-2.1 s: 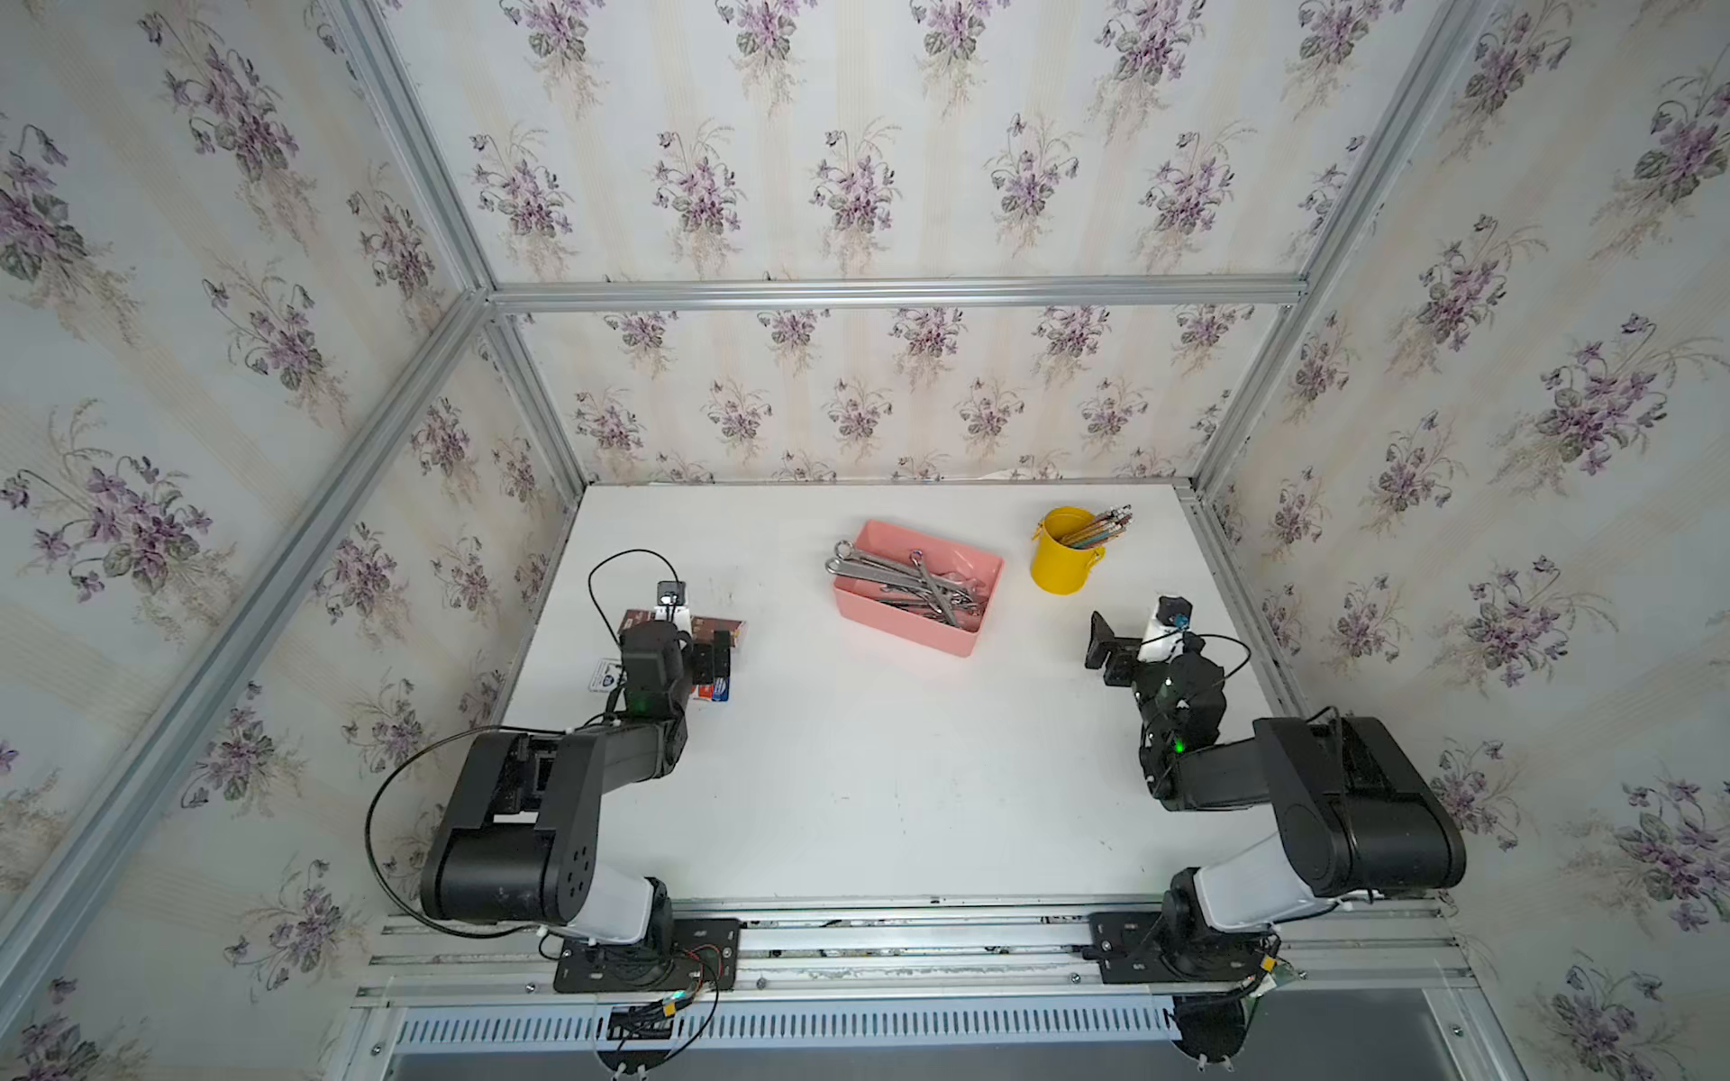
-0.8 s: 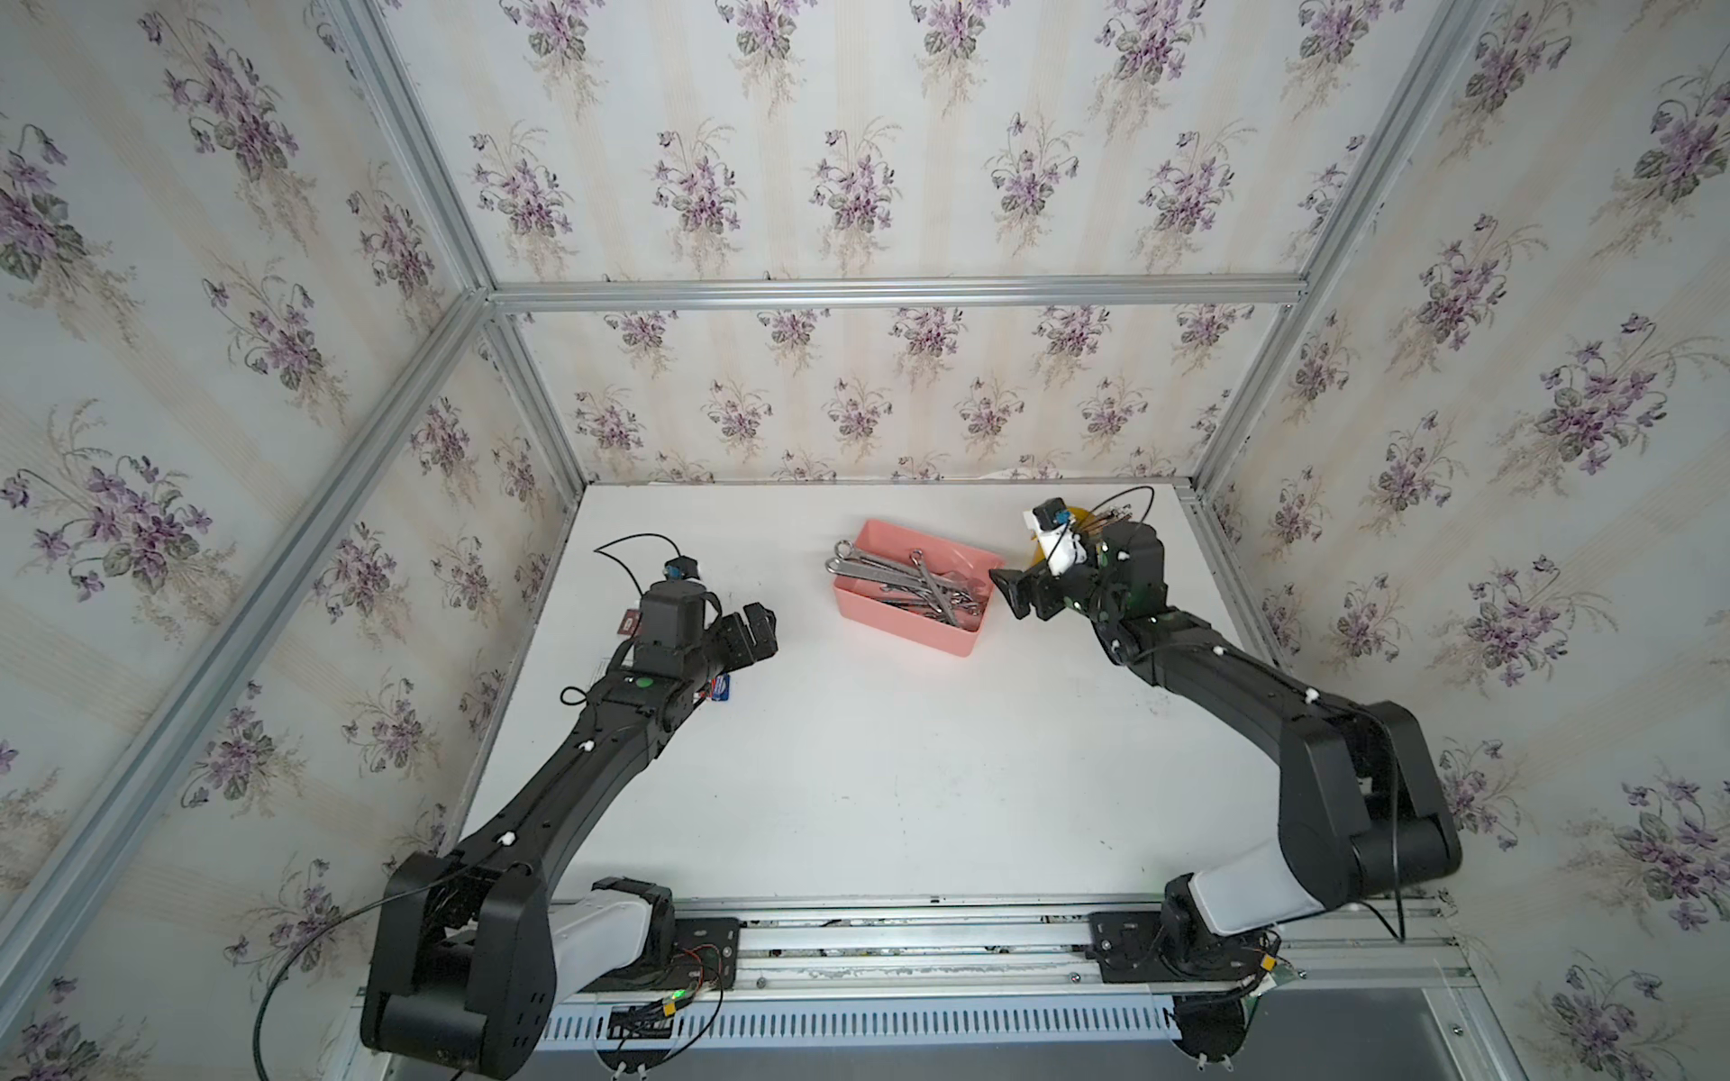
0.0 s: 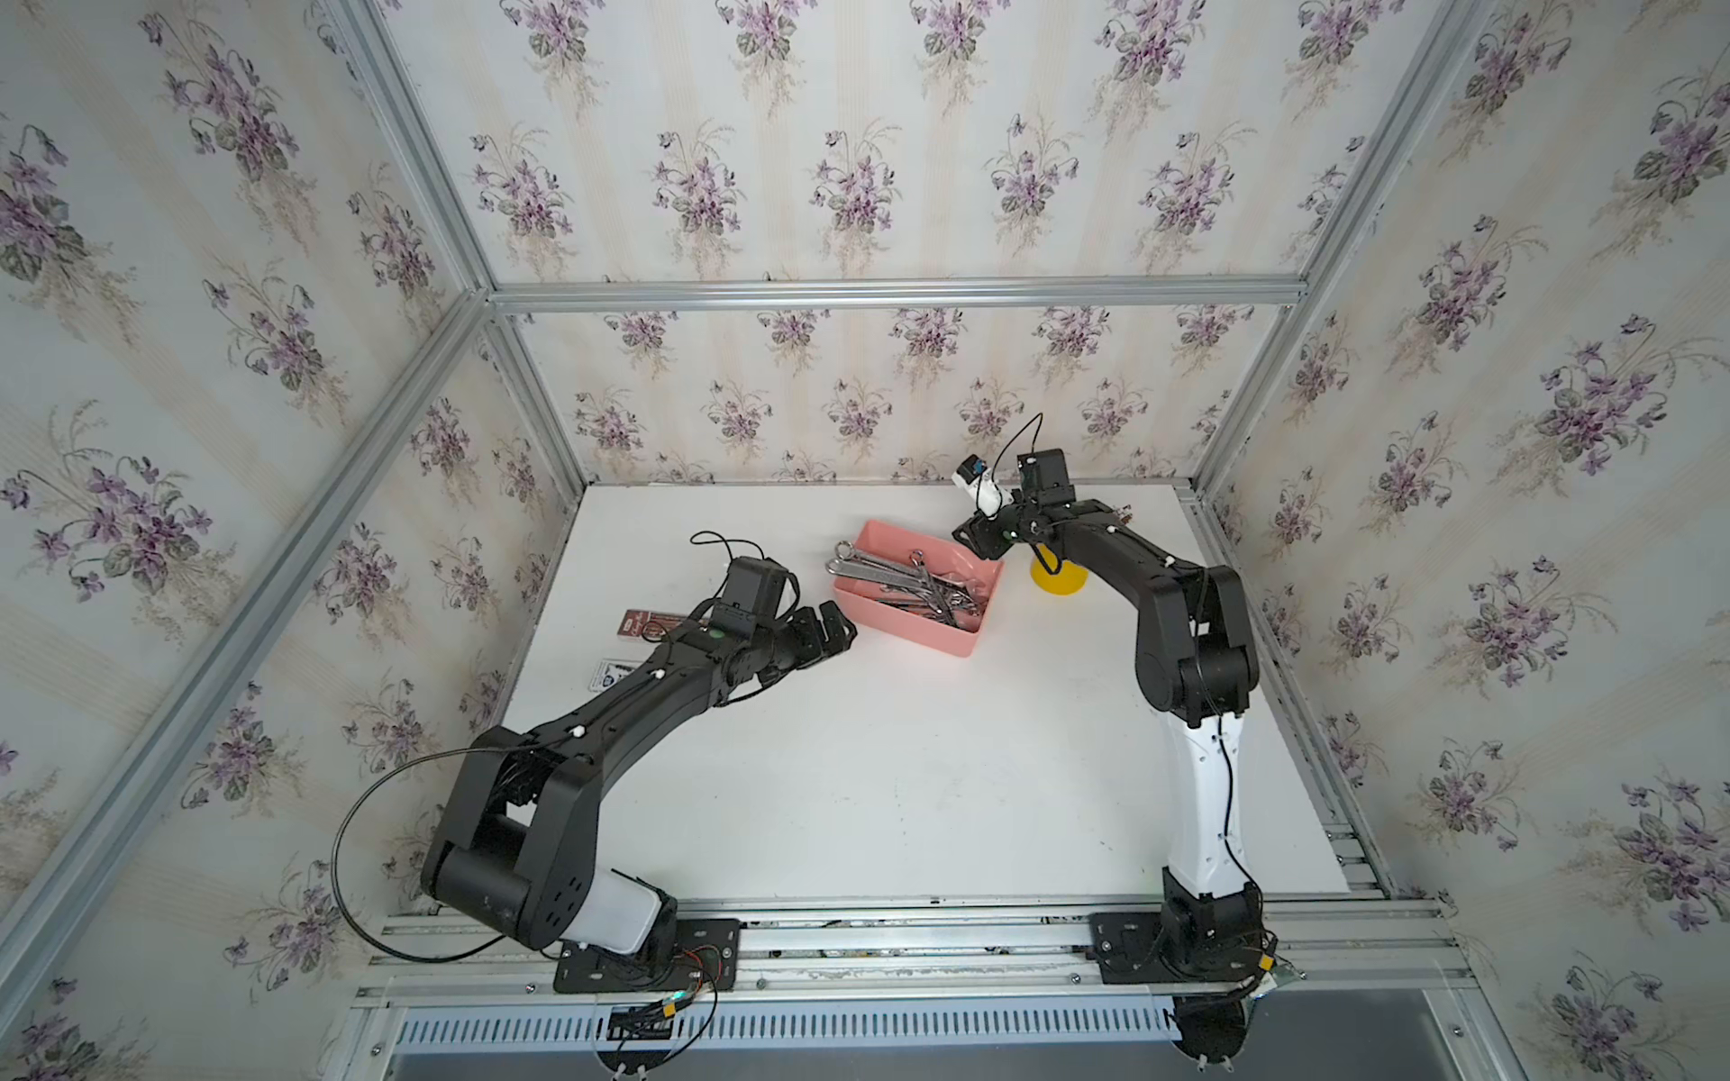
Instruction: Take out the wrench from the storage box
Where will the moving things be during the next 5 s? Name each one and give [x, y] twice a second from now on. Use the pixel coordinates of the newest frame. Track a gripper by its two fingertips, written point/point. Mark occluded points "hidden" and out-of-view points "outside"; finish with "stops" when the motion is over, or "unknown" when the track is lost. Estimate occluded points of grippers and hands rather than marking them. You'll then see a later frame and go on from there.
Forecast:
pink storage box: [916, 586] [916, 586] [916, 586] [915, 585] [915, 611] [916, 649] [924, 664] stops
small silver wrench: [922, 597] [922, 597] [922, 597] [922, 599] [922, 631] [920, 671] [926, 686] stops
large silver combination wrench: [900, 576] [900, 576] [900, 576] [903, 571] [910, 593] [914, 629] [923, 644] stops
large silver adjustable wrench: [903, 584] [903, 584] [903, 584] [903, 580] [904, 603] [907, 637] [918, 652] stops
orange-handled adjustable wrench: hidden hidden hidden [900, 608] [894, 631] [886, 662] [893, 673] stops
robot's left gripper: [801, 657]/[854, 632] [804, 663]/[858, 638] [803, 666]/[857, 642] [801, 668]/[856, 645] [802, 660]/[858, 638] [800, 659]/[858, 639] [812, 661]/[871, 645] [824, 658]/[884, 645] [824, 646]/[885, 637] [856, 648]/[920, 647] [902, 635]/[952, 665]
robot's right gripper: [953, 536]/[975, 516] [948, 526]/[969, 506] [953, 554]/[971, 535] [958, 555]/[960, 553] [974, 604]/[977, 603] [966, 667]/[969, 666] [982, 689]/[985, 690] [989, 691]/[996, 693] [989, 663]/[1017, 668] [1002, 648]/[1045, 646] [1017, 646]/[1064, 638]

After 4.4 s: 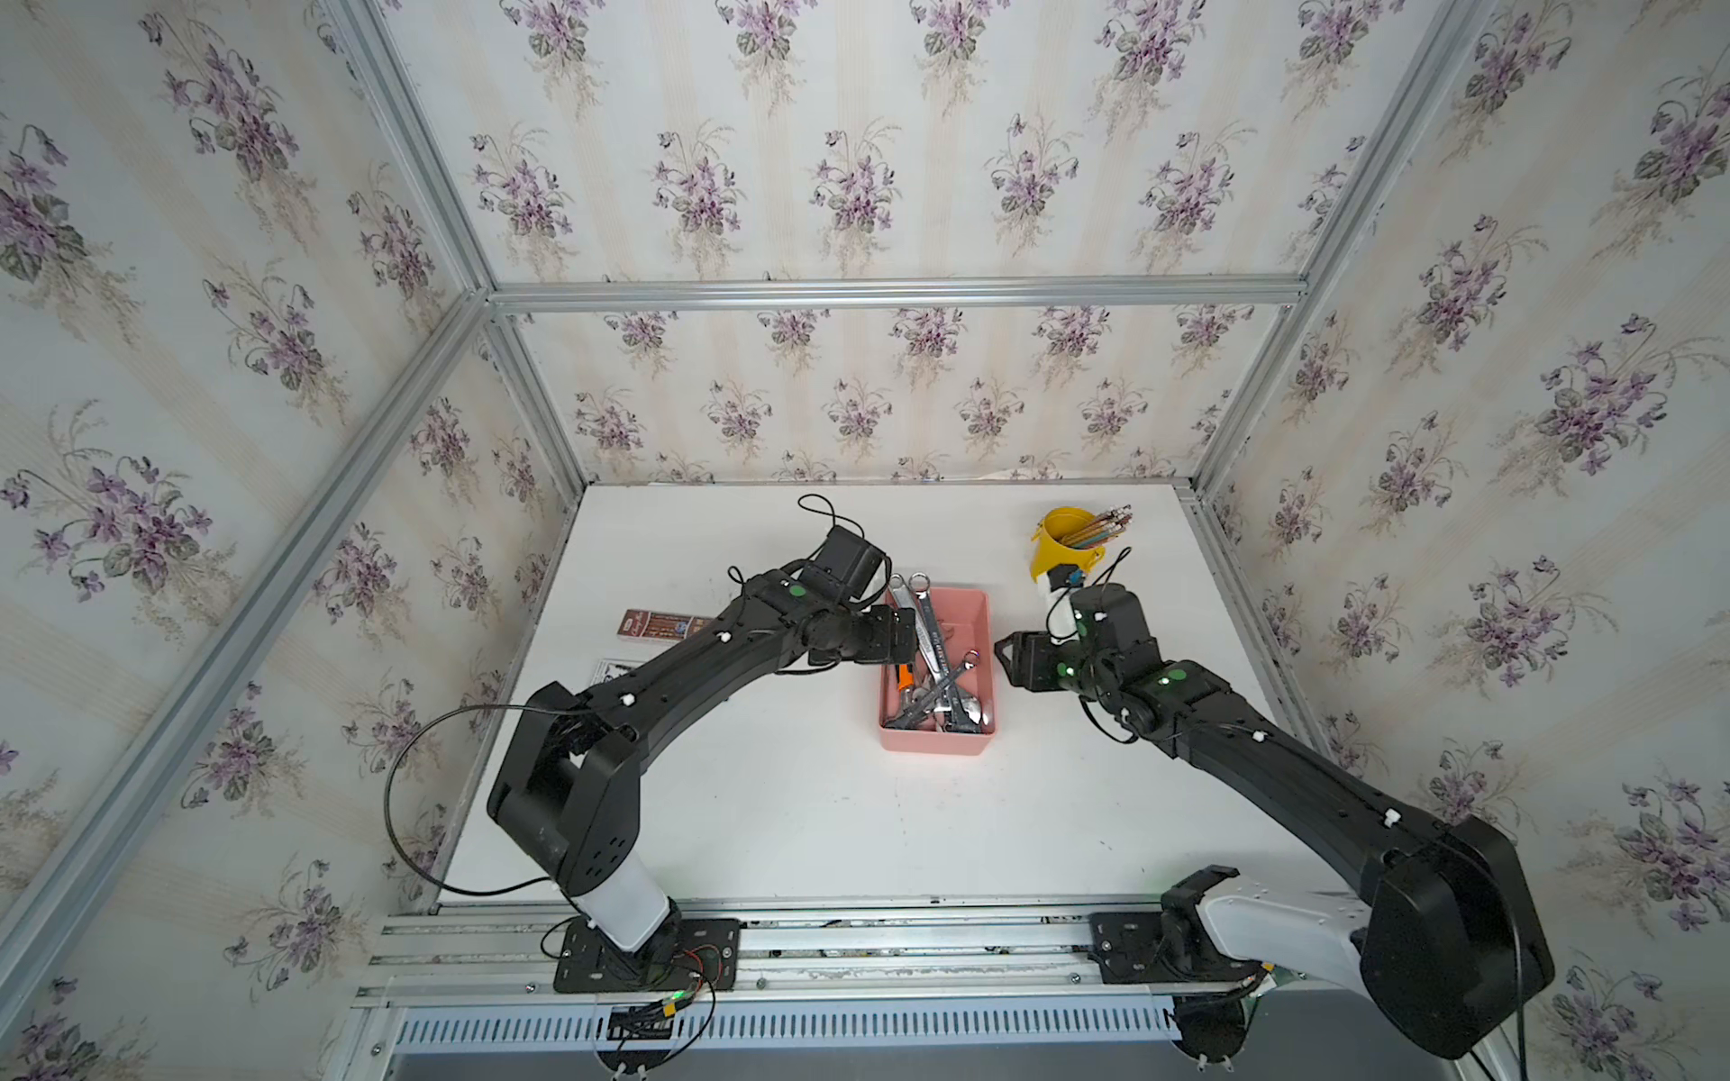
small silver wrench: [935, 689] [935, 689] [935, 689] [935, 689] [933, 687] [901, 681] [862, 673] [846, 676] [844, 685] stops
robot's left gripper: [849, 647]/[915, 644] [897, 635]/[951, 660] [921, 652]/[956, 686] [923, 669]/[947, 695] [932, 676]/[939, 684] [934, 666]/[938, 669] [906, 635]/[910, 637] [833, 667]/[837, 668] [837, 679]/[845, 679] [823, 679]/[843, 679] [864, 644]/[896, 646]
robot's right gripper: [995, 648]/[1035, 647] [1015, 647]/[1061, 640] [1032, 644]/[1085, 639] [1037, 643]/[1091, 639] [1037, 643]/[1091, 639] [1036, 642]/[1090, 639] [1028, 638]/[1078, 636] [994, 645]/[1040, 641] [995, 645]/[1041, 644] [996, 645]/[1042, 646] [1007, 636]/[1058, 637]

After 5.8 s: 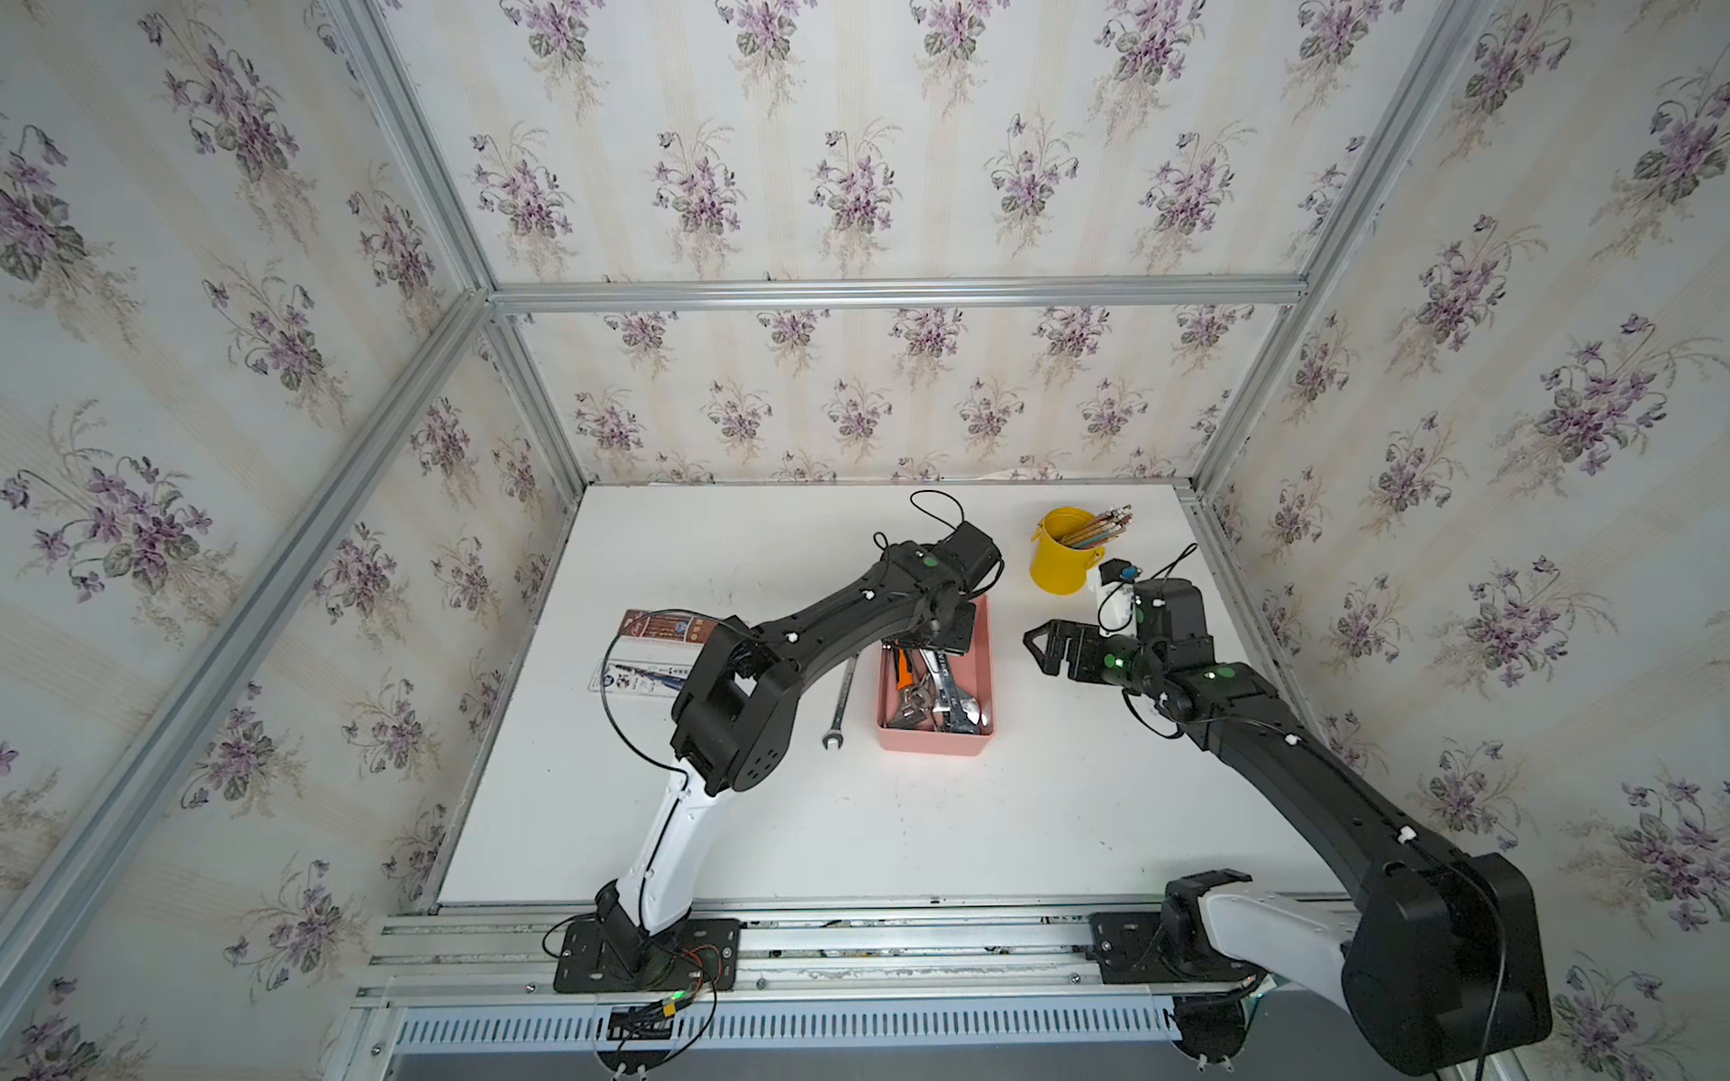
robot's left gripper: [922, 634]/[952, 640] [927, 648]/[952, 656] [936, 651]/[951, 655] [931, 657]/[944, 660] [928, 646]/[941, 648] [918, 635]/[931, 636] [919, 623]/[924, 624] [905, 658]/[927, 660] [913, 674]/[932, 677] [924, 670]/[935, 671] [926, 649]/[938, 650]

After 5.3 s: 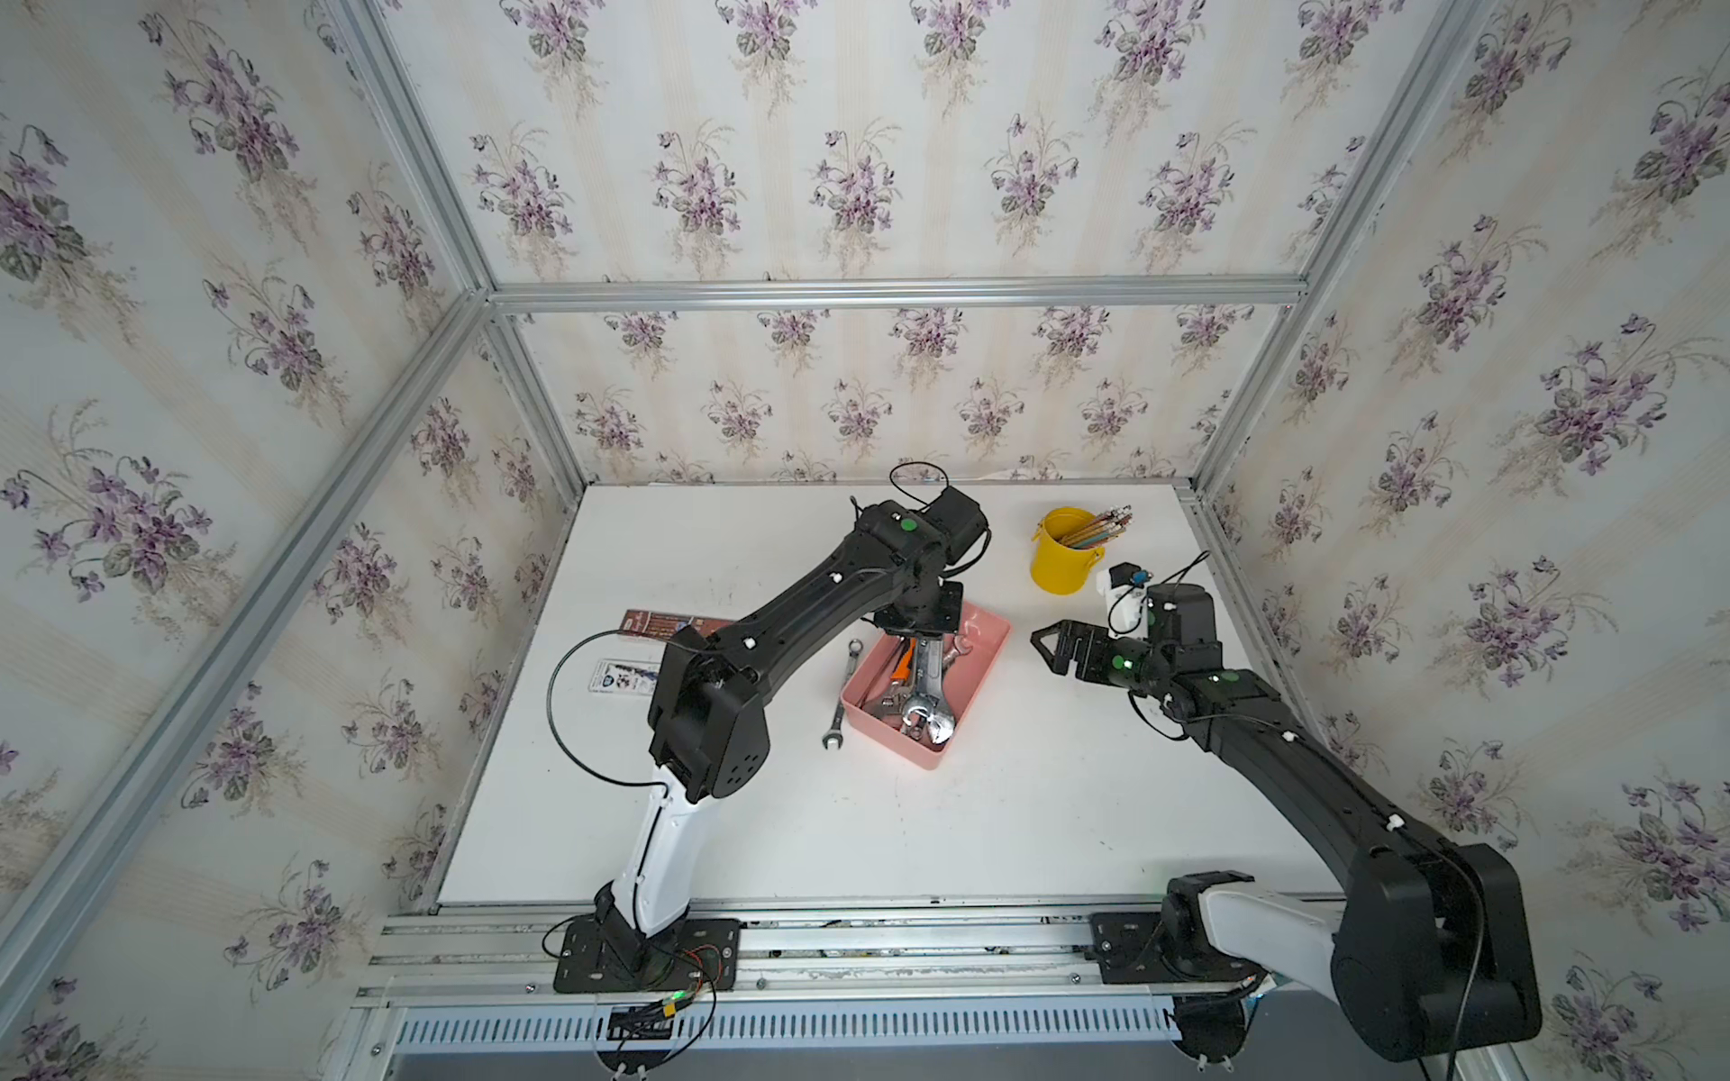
large silver combination wrench: [916, 646] [858, 647] [809, 662] stops
large silver adjustable wrench: [935, 662] [935, 662] [935, 662] [935, 662] [935, 662] [935, 662] [935, 663] [935, 664] [926, 653] [904, 625] [864, 625]
robot's left gripper: [918, 630]/[931, 631] [831, 628]/[844, 630] [813, 656]/[824, 659] [814, 675]/[825, 677] [807, 647]/[840, 652] [874, 633]/[916, 639] [914, 642]/[953, 649] [926, 657]/[948, 662] [932, 653]/[948, 656] [926, 632]/[944, 635] [801, 622]/[818, 626]
robot's right gripper: [1034, 637]/[1082, 646] [1019, 636]/[1065, 645] [1014, 634]/[1061, 642] [1009, 641]/[1056, 649] stops

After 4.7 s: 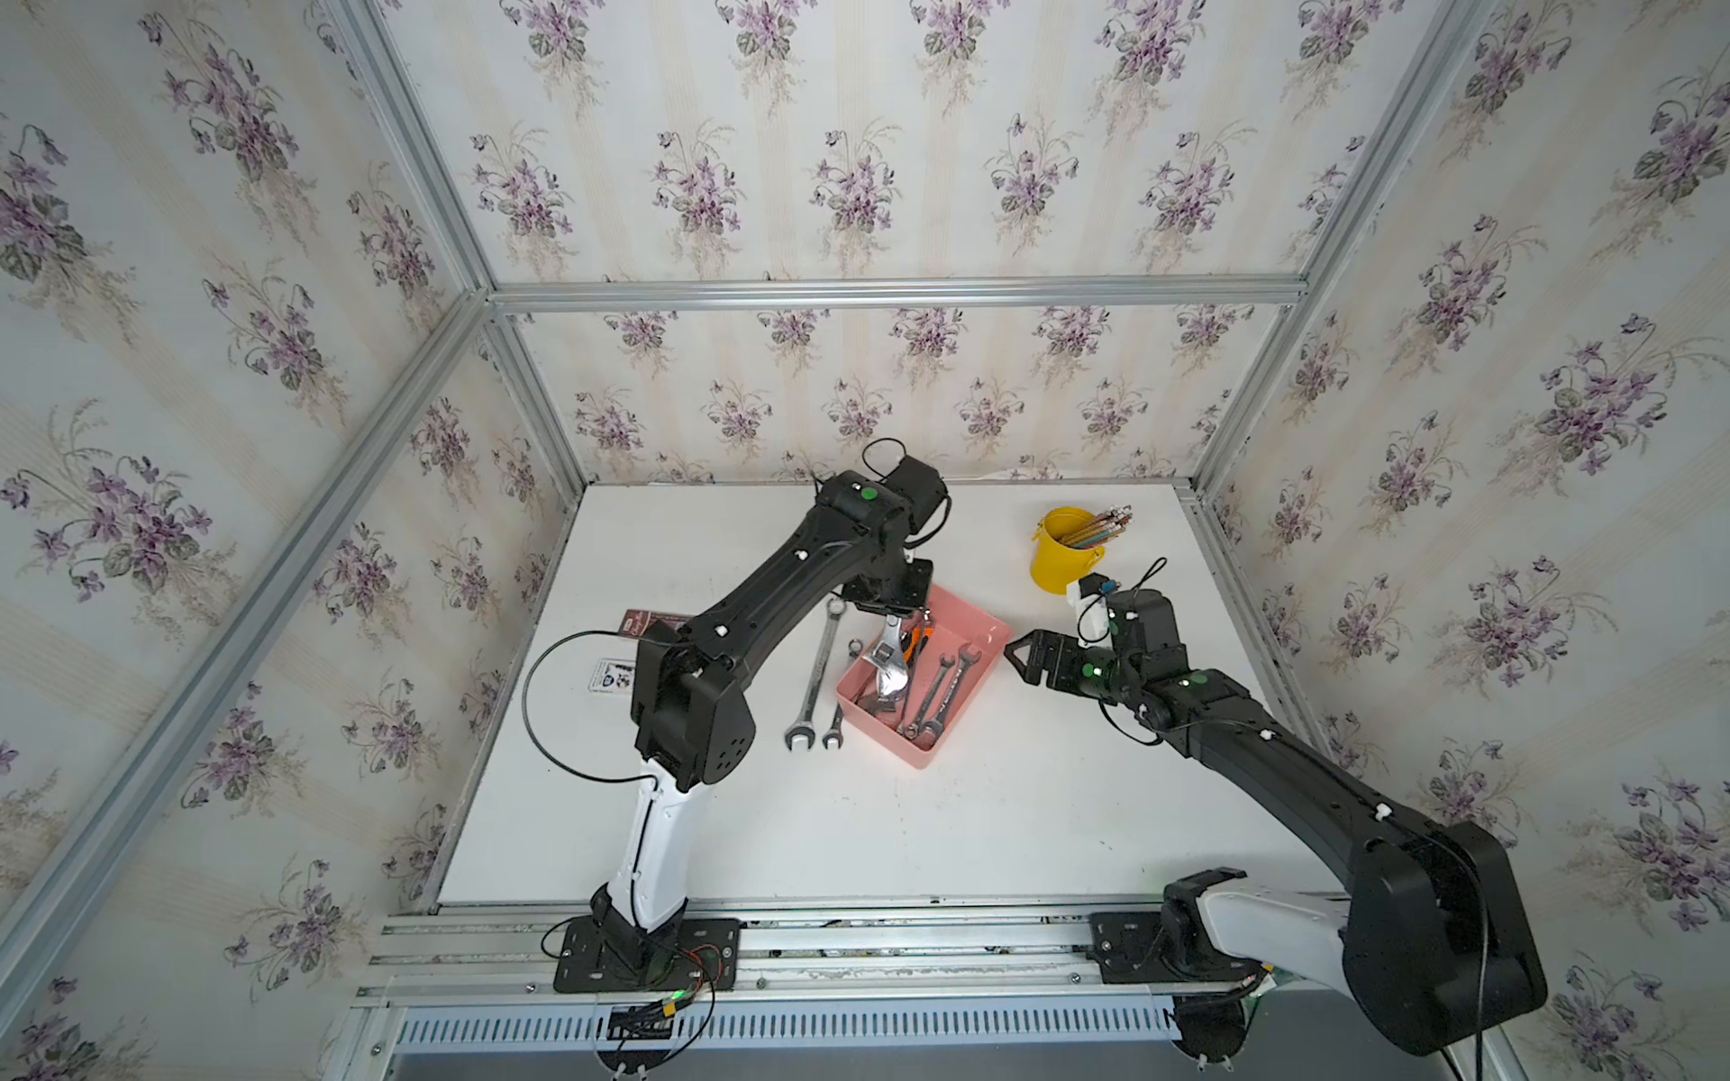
large silver adjustable wrench: [895, 613] [844, 632] [794, 650] [783, 655] stops
robot's left gripper: [889, 610]/[906, 612] [784, 634]/[800, 638] [780, 655]/[795, 659] [767, 669]/[790, 674] [765, 643]/[799, 649] [836, 631]/[873, 635] [864, 648]/[886, 652] [873, 665]/[880, 666] [888, 682]/[892, 682] [886, 680]/[910, 678] [848, 644]/[897, 654]
robot's right gripper: [1007, 650]/[1053, 661] [1003, 645]/[1049, 656] [1004, 646]/[1050, 657] [1001, 648]/[1047, 658] [1000, 648]/[1046, 659] [993, 649]/[1040, 660] [993, 649]/[1040, 660] [994, 648]/[1042, 659] [989, 646]/[1036, 657] [987, 645]/[1033, 654] [963, 647]/[1009, 648]

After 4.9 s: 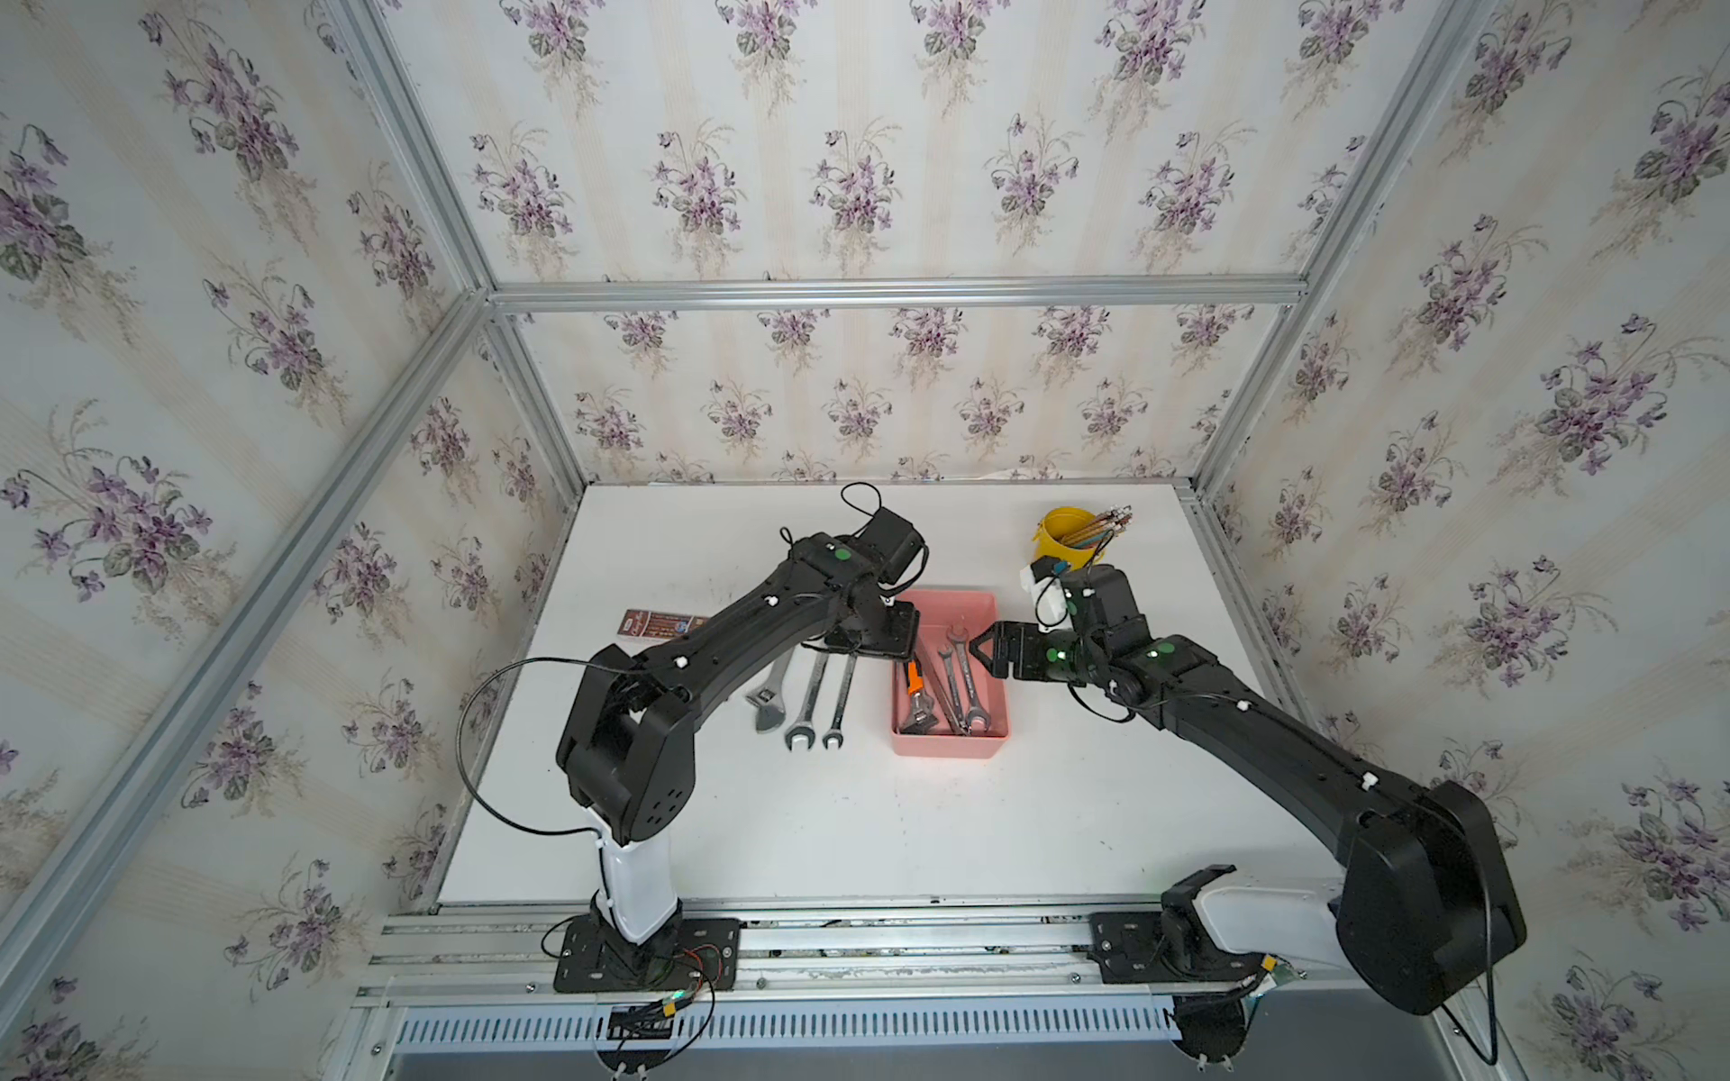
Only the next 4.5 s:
long slim silver wrench: [933, 676] [934, 675] [935, 673] [939, 665] [945, 651] [962, 649] [994, 665] [1026, 681] stops
robot's right gripper: [971, 646]/[1017, 649] [930, 657]/[966, 653] [922, 667]/[942, 663] [921, 673]/[930, 672] [923, 659]/[927, 658] [990, 620]/[995, 620] [1039, 668]/[1044, 669] [1026, 673]/[1030, 674] [1025, 674]/[1035, 677] [1016, 635]/[1033, 638]

